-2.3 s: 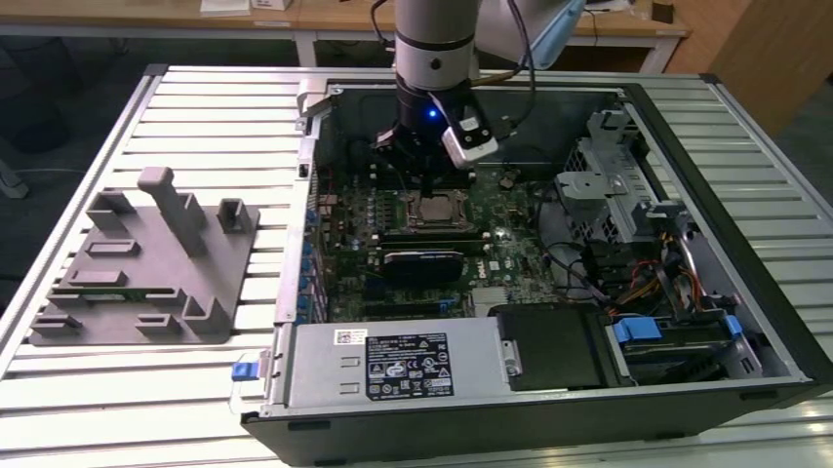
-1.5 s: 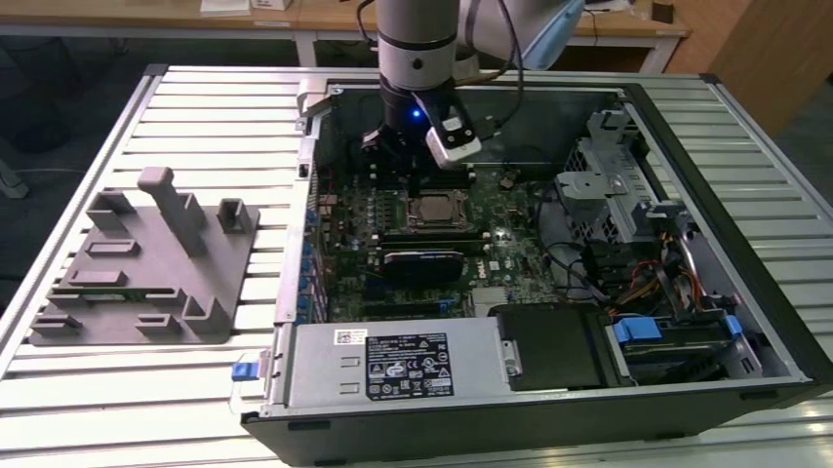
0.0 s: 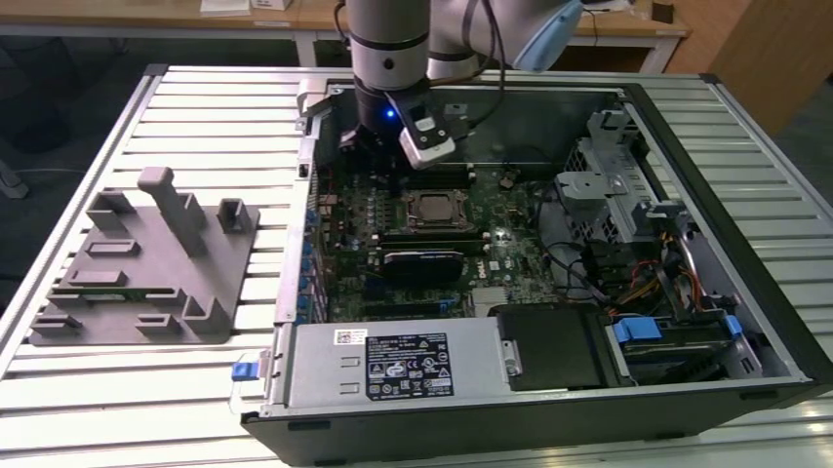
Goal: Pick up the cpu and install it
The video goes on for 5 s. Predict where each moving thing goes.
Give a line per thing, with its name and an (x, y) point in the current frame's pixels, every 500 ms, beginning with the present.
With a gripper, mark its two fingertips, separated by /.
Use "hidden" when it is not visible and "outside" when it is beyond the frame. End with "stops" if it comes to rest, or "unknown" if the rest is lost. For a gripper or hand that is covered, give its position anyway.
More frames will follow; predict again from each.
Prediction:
gripper: (395, 193)/(394, 193) (391, 190)/(391, 190) (389, 186)/(389, 186) (389, 184)/(389, 184) (389, 181)/(389, 181) (388, 175)/(388, 175) (383, 174)/(383, 174) (382, 168)/(382, 168) (382, 165)/(382, 165) (383, 165)/(382, 165) (392, 165)/(392, 165)

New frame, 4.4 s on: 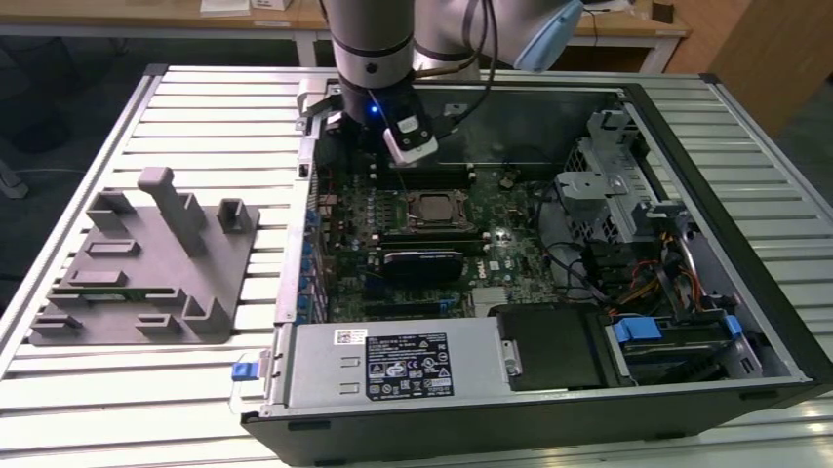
metal socket lever: (400, 178) (406, 178) (412, 177) (419, 179) (423, 181) stops
gripper: (382, 165)/(382, 165) (390, 165)/(389, 165) (403, 165)/(402, 165) (414, 165)/(413, 165) (415, 165)/(414, 165) (416, 165)/(416, 165) (421, 166)/(420, 166) (424, 168)/(424, 168) (426, 170)/(426, 170) stops

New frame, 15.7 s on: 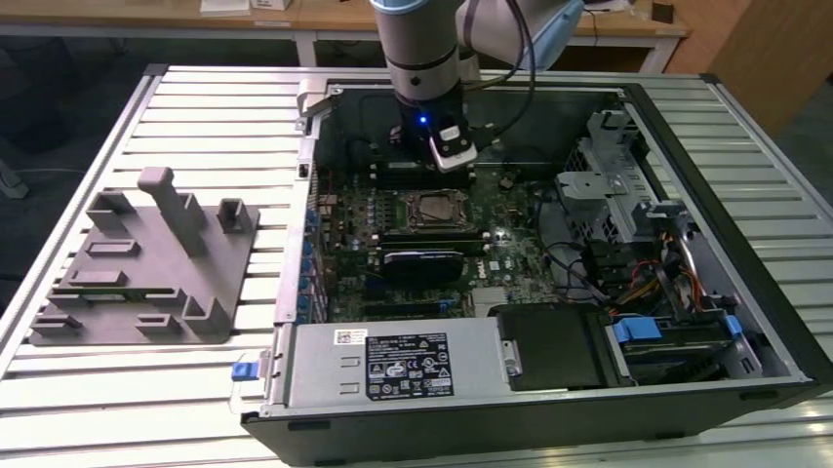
gripper: (442, 177)/(442, 177) (442, 177)/(442, 177) (443, 178)/(442, 178) (442, 183)/(442, 183) (442, 187)/(441, 187) (441, 192)/(441, 192) (441, 196)/(441, 196) stops

